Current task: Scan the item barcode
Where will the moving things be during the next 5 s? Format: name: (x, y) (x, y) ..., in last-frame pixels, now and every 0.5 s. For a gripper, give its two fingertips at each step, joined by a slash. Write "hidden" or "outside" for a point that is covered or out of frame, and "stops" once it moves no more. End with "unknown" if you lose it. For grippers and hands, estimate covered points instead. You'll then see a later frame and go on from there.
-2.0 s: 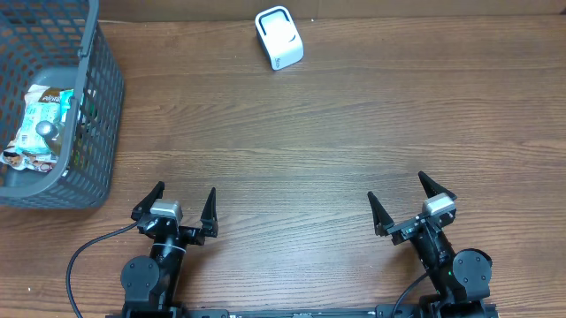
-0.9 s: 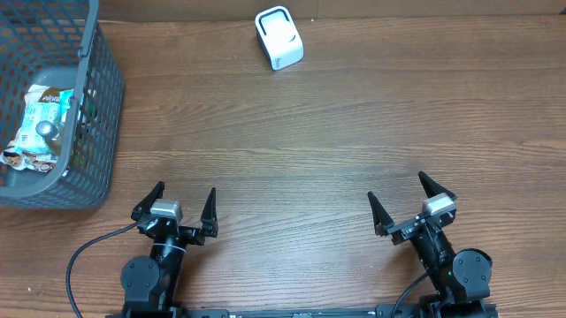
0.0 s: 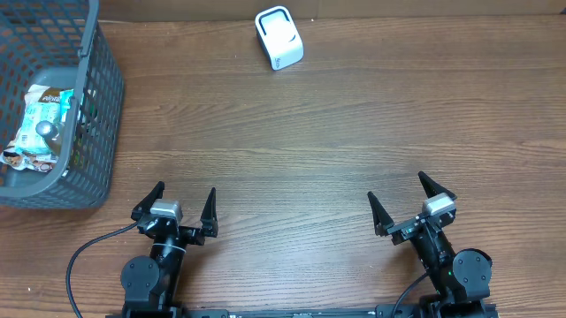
robot's left gripper: (164, 183)/(210, 189) (164, 183)/(210, 189) (164, 183)/(210, 189) (164, 184)/(210, 189) (167, 183)/(213, 191) (151, 173)/(205, 185) (173, 152)/(220, 160) (201, 157)/(206, 157) (107, 71)/(151, 66) outside/(29, 59) outside/(27, 98)

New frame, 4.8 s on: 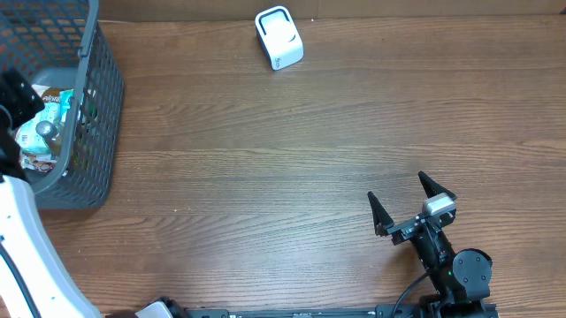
yellow bottle with silver cap: (60, 141) (60, 141) (60, 141) (60, 141) (50, 115) (34, 71) (18, 27) (149, 43) (264, 83) (326, 118) hidden
robot's left gripper: outside/(16, 85) (9, 146)/(54, 118) (40, 154)/(68, 136) (42, 152)/(68, 135) (49, 145)/(60, 138) outside outside/(11, 32) (129, 39)/(145, 38) (257, 77)/(271, 79) (330, 110)/(343, 114) (339, 130)/(351, 133)

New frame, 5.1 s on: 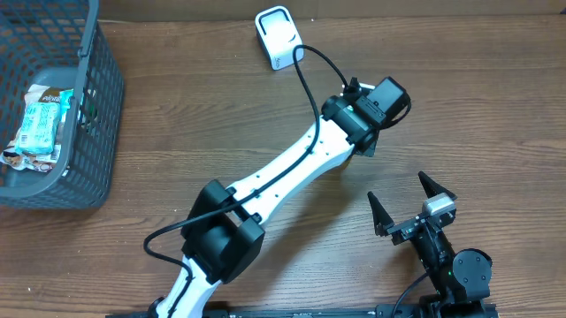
robot's left gripper: (341, 134)/(352, 136) (342, 139)/(353, 141) (329, 139)/(364, 146) (334, 128)/(374, 138) (334, 104)/(379, 127) (331, 113)/(369, 138) (340, 136)/(358, 148) (340, 141)/(353, 145) (332, 135)/(368, 145) (283, 68)/(339, 78) (150, 47)/(208, 43)

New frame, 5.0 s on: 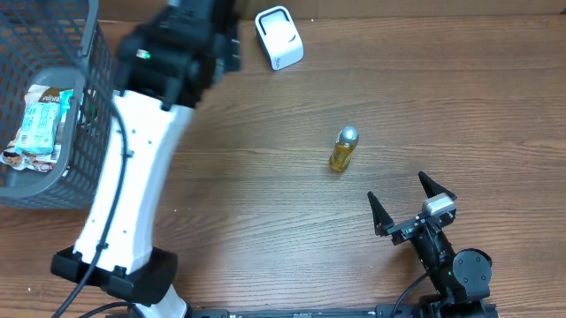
jar with green lid: (80, 113) (80, 113) (80, 113) (80, 113) (80, 113) (80, 113) (65, 102) (19, 35) (106, 29) (241, 89) (283, 121)
small teal tissue pack: (69, 102) (69, 102) (69, 102) (69, 102) hidden hidden hidden hidden (180, 173) (210, 266) (210, 266)
robot's left gripper: (150, 47)/(208, 43) (48, 55)/(107, 36) outside/(37, 46) (19, 102)/(64, 79) (56, 117)/(95, 101) (67, 124)/(100, 109) (70, 121)/(93, 110) outside/(14, 23) (82, 37)/(114, 25) (232, 88)/(260, 86) (281, 123)/(306, 121)

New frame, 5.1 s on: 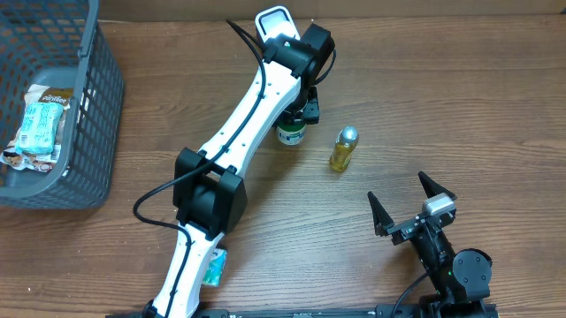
small teal tissue pack: (210, 266) (210, 266) (210, 266) (210, 266) (210, 266) (210, 266) (210, 266) (214, 263) (223, 253) (229, 241) (235, 229)
robot's left gripper: (279, 124)/(304, 121) (278, 130)/(301, 127) (275, 136)/(310, 131) (250, 124)/(291, 122) (226, 156)/(276, 161) (190, 218)/(239, 224) (194, 240)/(235, 241) (207, 268)/(229, 265) (234, 236)/(244, 234) (242, 186)/(257, 188) (232, 217)/(249, 220)

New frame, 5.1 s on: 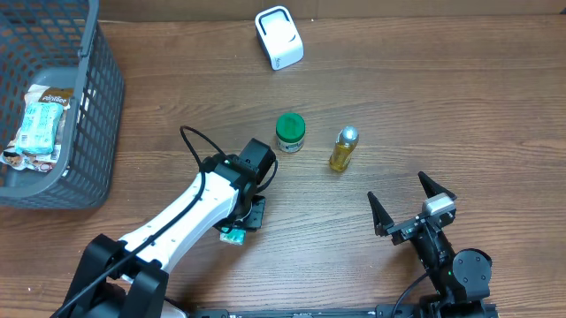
small teal tissue pack: (236, 226) (236, 227) (237, 227) (239, 225) (251, 212) (271, 157) (287, 164) (292, 181) (290, 185) stops
robot's left gripper: (232, 222)/(249, 224) (231, 225)/(248, 227) (234, 224)/(251, 227) (231, 227)/(244, 229) (242, 219)/(242, 219) (274, 143)/(274, 143) (288, 172)/(288, 172) (293, 180)/(293, 180) (286, 185)/(291, 183) (281, 182)/(290, 180) (268, 176)/(284, 175)

